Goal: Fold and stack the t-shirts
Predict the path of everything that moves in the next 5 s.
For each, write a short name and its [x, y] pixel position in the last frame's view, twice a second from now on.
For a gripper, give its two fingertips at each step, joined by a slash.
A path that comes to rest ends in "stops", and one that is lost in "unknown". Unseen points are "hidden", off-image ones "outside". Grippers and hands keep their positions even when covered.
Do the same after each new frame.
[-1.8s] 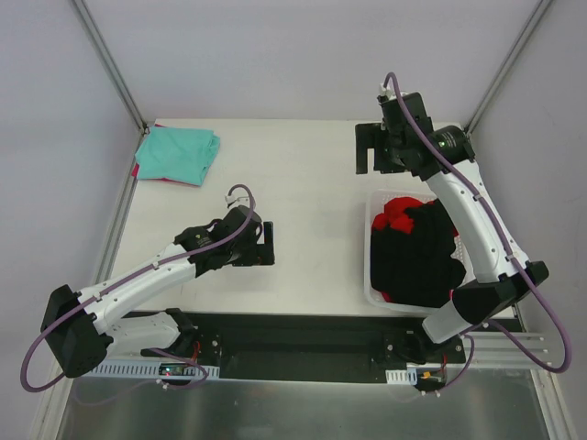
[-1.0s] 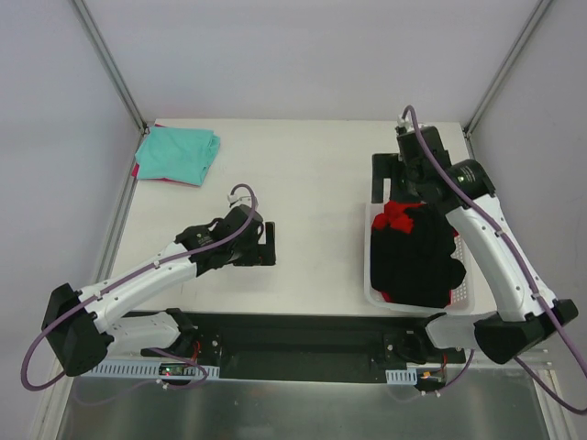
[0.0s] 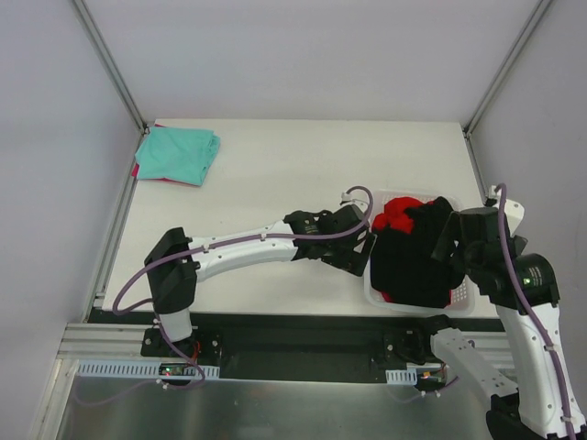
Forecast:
white plastic basket: [419, 251] [418, 251] [415, 248] [406, 224] [390, 168] [383, 157] [383, 159] [383, 159] [384, 159] [386, 159] [404, 155]
black t-shirt with daisy print: [416, 258] [416, 258] [414, 255] [406, 230] [391, 172] [384, 161] [384, 162] [384, 162] [386, 162] [388, 161] [404, 157]
red t-shirt: [413, 222] [414, 221] [415, 218] [411, 197] [391, 146] [383, 137] [382, 137] [382, 137] [383, 137] [384, 137] [395, 134]
pink t-shirt: [415, 273] [414, 273] [411, 270] [401, 243] [388, 185] [381, 173] [382, 174] hidden hidden hidden hidden
robot's left gripper: [330, 255]/[361, 269] [344, 256]/[376, 268] [360, 255]/[365, 257] [354, 228]/[358, 229] [347, 174]/[350, 173] [332, 179]/[357, 173] [303, 162]/[333, 160] [217, 200]/[251, 194] [203, 214]/[238, 205] [201, 225]/[236, 215] [203, 225]/[237, 216]
robot's right gripper: [446, 248]/[486, 264] [448, 252]/[487, 271] [446, 254]/[484, 272] [440, 258]/[478, 274] [429, 269]/[465, 282] [418, 275]/[453, 286] [395, 261]/[430, 266] [330, 209]/[358, 206] [296, 208]/[321, 201] [305, 198]/[330, 193] [324, 184]/[348, 181]

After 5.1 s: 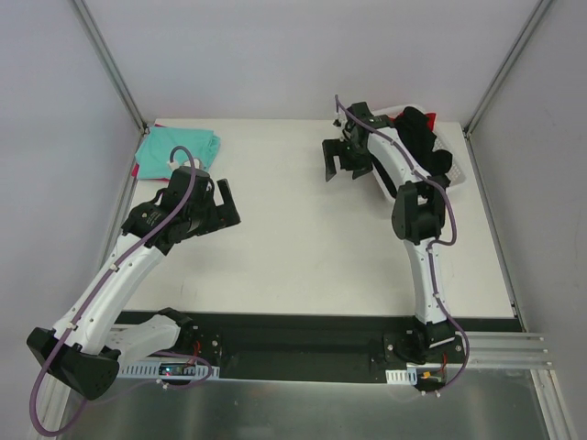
white plastic basket: [410, 153] [423, 150] [426, 149] [426, 149] [426, 149] [426, 149] [426, 149] [426, 149] [429, 149] [441, 148] [455, 148]
black t-shirt with daisy print: [410, 155] [423, 150] [426, 149] [426, 149] [426, 149] [426, 149] [426, 149] [426, 149] [429, 149] [440, 148] [455, 149]
red t-shirt: [399, 133] [410, 130] [412, 129] [412, 129] [412, 129] [412, 129] [412, 129] [412, 129] [416, 129] [431, 128] [448, 129]
robot's left gripper: [204, 226]/[238, 216] [207, 227]/[241, 218] [228, 208]/[261, 200] [284, 180]/[312, 173] [246, 198]/[277, 191] [243, 224]/[275, 217] [241, 228]/[273, 222] [242, 231]/[275, 225] [246, 231]/[278, 225] stops
robot's right gripper: [329, 180]/[354, 178] [342, 169]/[366, 170] [358, 156]/[389, 156] [402, 229]/[438, 231] [362, 195]/[392, 195] [339, 173]/[365, 170] [338, 147]/[363, 143] [334, 129]/[358, 122] [341, 130]/[366, 123] [358, 129]/[383, 123] [380, 126]/[406, 122]

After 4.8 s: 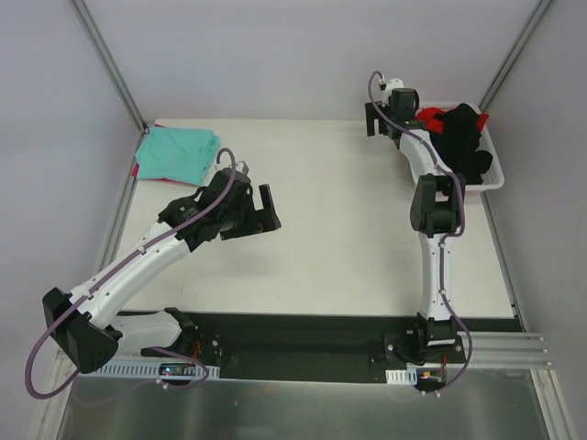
black t-shirt with daisy print: [451, 148] [461, 149] [461, 149] [461, 149] [462, 150] [461, 141] [471, 68] [368, 161] [373, 211] [372, 237] [357, 236]
red t-shirt: [444, 128] [456, 129] stops
robot's left gripper: [247, 230]/[280, 224] [248, 230]/[280, 225] [250, 233]/[283, 228] [246, 235]/[278, 230] [247, 236]/[279, 231] [248, 237]/[280, 233] [246, 245]/[277, 240] [243, 246]/[274, 239] [246, 248]/[278, 243] stops
robot's right gripper: [372, 127]/[398, 122] [379, 130]/[404, 127] [415, 99]/[447, 101] [454, 151]/[483, 158] [484, 161]/[484, 161] [486, 115]/[486, 115] outside [409, 86]/[409, 86] [400, 149]/[407, 151] [379, 158]/[395, 167] [361, 230]/[393, 222]

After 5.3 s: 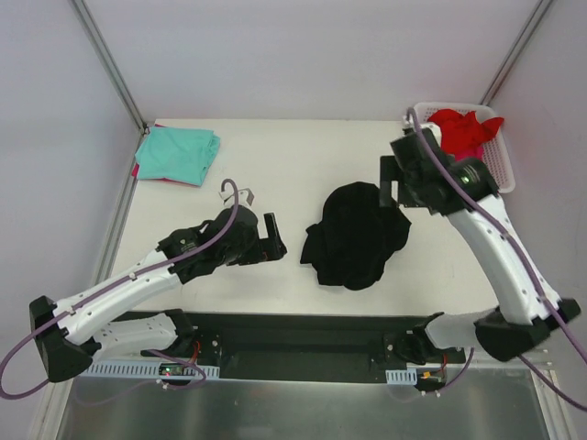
robot's left gripper: [253, 253]/[285, 249] [287, 254]/[318, 256] [285, 256]/[312, 256] [289, 263]/[308, 260] [290, 257]/[307, 252] [291, 260]/[305, 254] [285, 259]/[297, 252] [300, 254]/[323, 244] [271, 273]/[294, 267] [294, 265]/[311, 261] [299, 260]/[314, 256]
robot's right gripper: [391, 196]/[431, 195] [413, 244]/[451, 247] [403, 263]/[437, 264] [406, 265]/[439, 266] [406, 268]/[439, 268] [409, 268]/[442, 268] [407, 272]/[438, 271] [406, 274]/[437, 273] [406, 277]/[437, 276] stops

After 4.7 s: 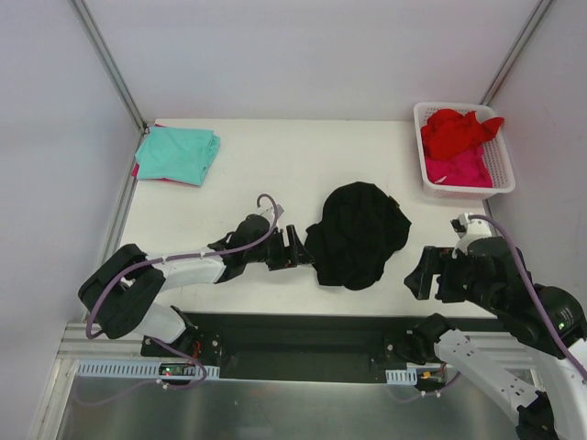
black t-shirt with daisy print: [357, 236] [357, 236] [357, 236] [357, 236] [357, 236] [353, 230] [312, 211] [246, 211] [246, 243] [261, 241] [254, 242]
robot's left gripper: [297, 263]/[313, 259] [298, 259]/[312, 256] [299, 261]/[312, 258] [304, 259]/[311, 257] [304, 250]/[305, 250] [314, 166]/[315, 166] [288, 95]/[288, 95] [230, 92]/[231, 92] [225, 105]/[225, 106] [273, 104]/[273, 104] [252, 112]/[252, 113]
robot's right gripper: [406, 279]/[437, 278] [407, 279]/[437, 279] [407, 280]/[437, 279] [407, 279]/[438, 278] [408, 280]/[439, 279] [401, 280]/[431, 279] [398, 283]/[427, 281] [376, 273]/[403, 269] [368, 274]/[394, 269] [349, 281]/[372, 275] [297, 309]/[318, 296]

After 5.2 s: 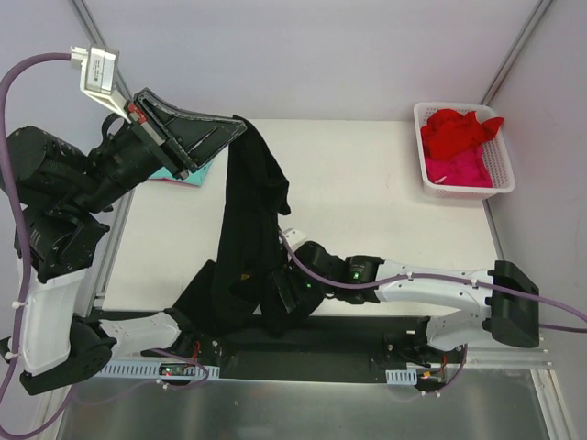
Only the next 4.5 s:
black t-shirt with daisy print: [248, 244] [240, 246] [248, 247] [323, 230] [330, 227] [346, 210] [324, 225] [326, 227] [324, 247] [329, 269]
robot's left gripper: [243, 118]/[243, 118] [230, 125]/[230, 125] [231, 135]/[231, 135] [235, 139]/[235, 139] [224, 143]/[225, 143] [183, 141]/[183, 141] [209, 128]/[210, 128] [247, 137]/[248, 137] [247, 183]/[248, 183] [255, 223]/[256, 223]
robot's right gripper: [275, 300]/[295, 284] [266, 281]/[269, 279] [303, 235]/[303, 235] [416, 152]/[416, 152] [470, 146]/[470, 146] [490, 151]/[490, 151] [464, 166]/[464, 166] [444, 186]/[444, 186] [436, 243]/[436, 243] [404, 283]/[410, 281]

